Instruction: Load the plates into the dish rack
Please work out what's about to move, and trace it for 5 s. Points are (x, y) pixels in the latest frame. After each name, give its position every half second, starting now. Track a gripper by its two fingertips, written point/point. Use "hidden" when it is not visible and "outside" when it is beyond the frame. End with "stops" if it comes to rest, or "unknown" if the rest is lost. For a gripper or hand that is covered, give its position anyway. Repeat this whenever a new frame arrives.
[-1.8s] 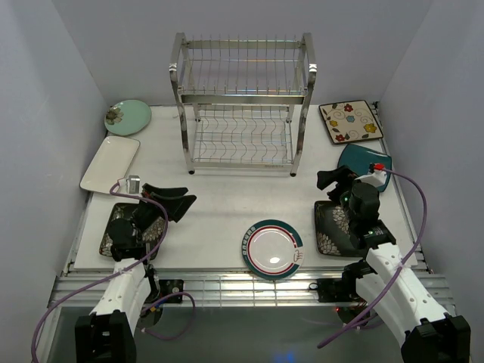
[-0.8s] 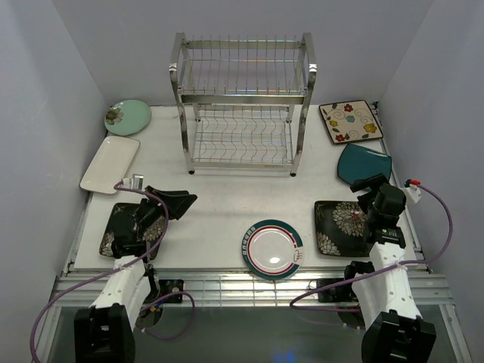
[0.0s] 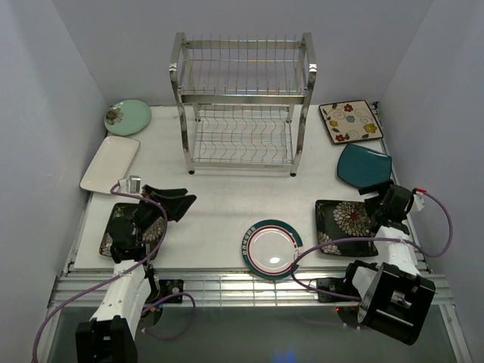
dark teal square plate: (365, 167) (365, 167) (365, 167) (365, 167) (363, 166) (360, 162) (357, 159) (356, 161) stops
robot's right gripper: (363, 189)/(372, 211) (369, 185)/(378, 207) (368, 190)/(376, 212) (369, 182)/(378, 204) (371, 173)/(378, 193) (372, 177)/(374, 185) (375, 174)/(375, 174) (374, 176)/(374, 176) (372, 178)/(372, 179) (367, 177)/(369, 183) (364, 163)/(370, 182)

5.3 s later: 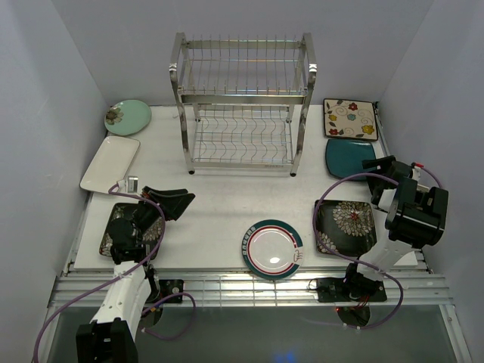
dark teal square plate: (351, 160) (346, 158) (344, 161) (347, 170) (355, 171) (363, 162) (370, 151) (375, 138) (381, 118) (387, 93) (386, 70)
robot's right gripper: (364, 162)/(369, 179) (365, 171)/(365, 173) (364, 173)/(364, 174) (367, 181)/(367, 182) (374, 184)/(375, 185) (384, 171)/(384, 172) (392, 160)/(393, 161) (400, 143)/(401, 144) (412, 124)/(412, 124) (421, 102)/(422, 103) (428, 75)/(429, 76)

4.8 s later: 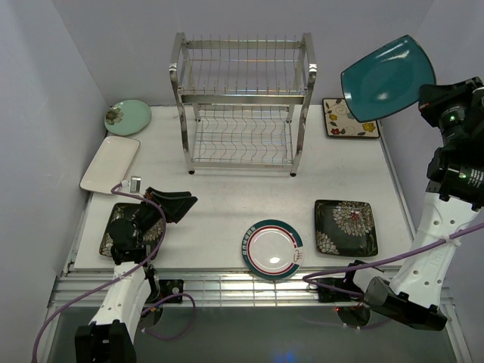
dark teal square plate: (388, 79) (383, 53) (336, 48) (302, 45) (297, 40) (311, 34) (308, 36) hidden (301, 42) (298, 46) (296, 50)
robot's right gripper: (425, 86)/(426, 86) (428, 58)/(429, 59) (368, 50)/(369, 51) (333, 40)/(334, 40) (324, 26)/(326, 26) (342, 11)/(343, 11) (333, 11)/(334, 11) (310, 18)/(311, 18) (313, 13)/(315, 13) (302, 22)/(304, 22) (296, 30)/(297, 30)

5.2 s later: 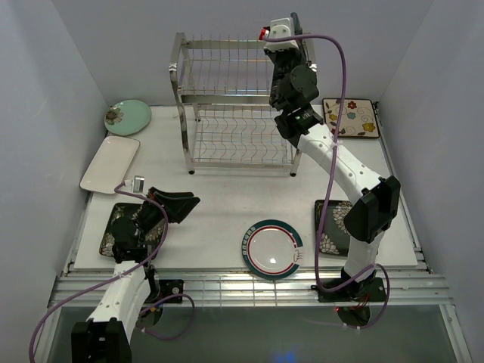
robot's right gripper: (298, 31)/(299, 31) (299, 30)/(300, 30) (299, 25)/(300, 24) (301, 29)/(302, 29) (301, 28)/(314, 27) (305, 23)/(326, 21) (336, 49)/(373, 55) (327, 127)/(356, 134) (324, 184)/(346, 196) (327, 205)/(345, 223) (330, 213)/(348, 231)

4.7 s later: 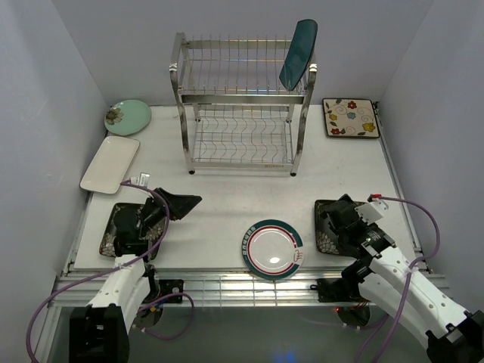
black square floral plate: (346, 228) (346, 228) (346, 228) (346, 228) (345, 225) (340, 208) (335, 199) stops
robot's left gripper: (195, 196)/(200, 197) (197, 197)/(202, 198) (199, 198)/(205, 200) (199, 198)/(205, 200) (200, 198)/(205, 200) (199, 198)/(205, 200) (199, 198)/(205, 200) (200, 198)/(206, 200) (205, 201)/(210, 204) stops
robot's right gripper: (328, 211)/(346, 229) (329, 206)/(348, 224) (322, 193)/(339, 211) (323, 190)/(334, 204) (320, 189)/(331, 203) (311, 178)/(321, 191) (295, 171)/(306, 184) (308, 173)/(321, 187) (328, 204)/(341, 220) (327, 223)/(337, 239) (328, 214)/(333, 230)

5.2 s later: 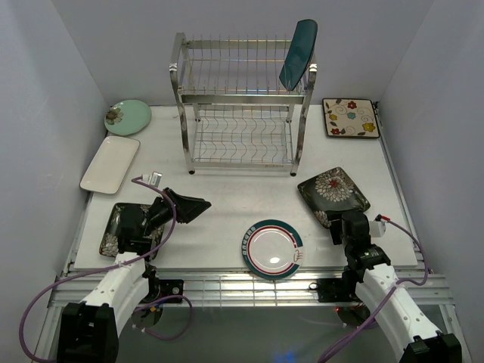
black square floral plate: (334, 197) (333, 195) (342, 199) (355, 199) (361, 185) (361, 163) (354, 142) (336, 117) (318, 90) (308, 68) (297, 47)
robot's right gripper: (328, 213)/(331, 227) (330, 221)/(330, 222) (338, 221)/(339, 222) (357, 226)/(357, 227) (368, 205)/(369, 206) (372, 187)/(373, 188) (373, 166)/(375, 167) (360, 140)/(361, 141) (347, 109)/(348, 110) (346, 79)/(347, 80) (325, 69)/(326, 70)

